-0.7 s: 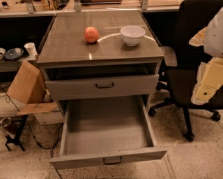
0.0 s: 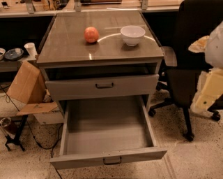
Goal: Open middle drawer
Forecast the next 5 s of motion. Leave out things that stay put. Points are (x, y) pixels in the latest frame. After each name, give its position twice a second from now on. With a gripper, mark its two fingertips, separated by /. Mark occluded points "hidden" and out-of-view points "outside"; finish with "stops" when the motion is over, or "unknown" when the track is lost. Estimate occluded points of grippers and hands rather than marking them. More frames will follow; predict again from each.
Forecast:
grey drawer with black handle: (107, 133) (107, 133) (107, 133) (107, 133) (107, 133) (107, 133) (107, 133) (107, 133) (107, 132) (107, 130) (107, 125)
robot gripper: (189, 49)/(194, 110) (176, 70)/(181, 128) (162, 91)/(169, 146) (159, 101)/(165, 153) (155, 120)/(158, 168) (152, 138)/(155, 169) (149, 156)/(151, 171) (146, 166)/(148, 170) (143, 161)/(144, 166) (139, 155)/(140, 161) (140, 144)/(138, 165)

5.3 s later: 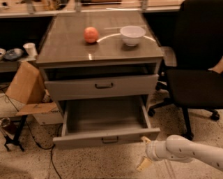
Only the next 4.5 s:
grey drawer with black handle: (106, 123) (106, 120) (106, 117) (106, 116) (106, 115) (106, 114) (106, 113) (105, 111) stops
robot gripper: (141, 138)/(138, 170) (140, 133)/(137, 164) (138, 126)/(136, 156) (136, 127)/(134, 147) (130, 123)/(129, 129) (130, 123)/(130, 126) (128, 121)/(128, 123) (128, 116)/(127, 127) (130, 112)/(128, 132) (130, 109)/(127, 135)

